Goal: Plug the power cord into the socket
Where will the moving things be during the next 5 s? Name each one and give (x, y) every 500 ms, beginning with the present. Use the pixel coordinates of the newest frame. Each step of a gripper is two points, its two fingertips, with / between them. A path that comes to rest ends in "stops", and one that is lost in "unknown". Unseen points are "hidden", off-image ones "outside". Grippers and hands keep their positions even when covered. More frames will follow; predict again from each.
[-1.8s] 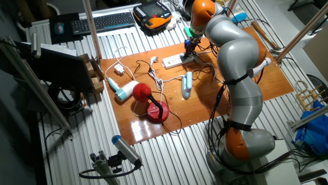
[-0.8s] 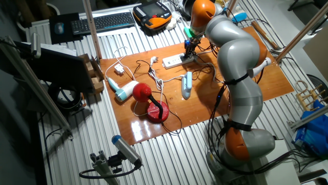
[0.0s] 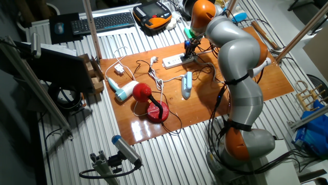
gripper: (186, 56)/(187, 58) (186, 56)/(186, 58) (186, 56)/(186, 58) (186, 56)/(186, 58) (186, 56)/(186, 58) (186, 56)/(186, 58) (186, 56)/(186, 58) (185, 55)/(187, 58) (186, 52)/(188, 57) (188, 50)/(190, 53) (190, 49)/(190, 49)

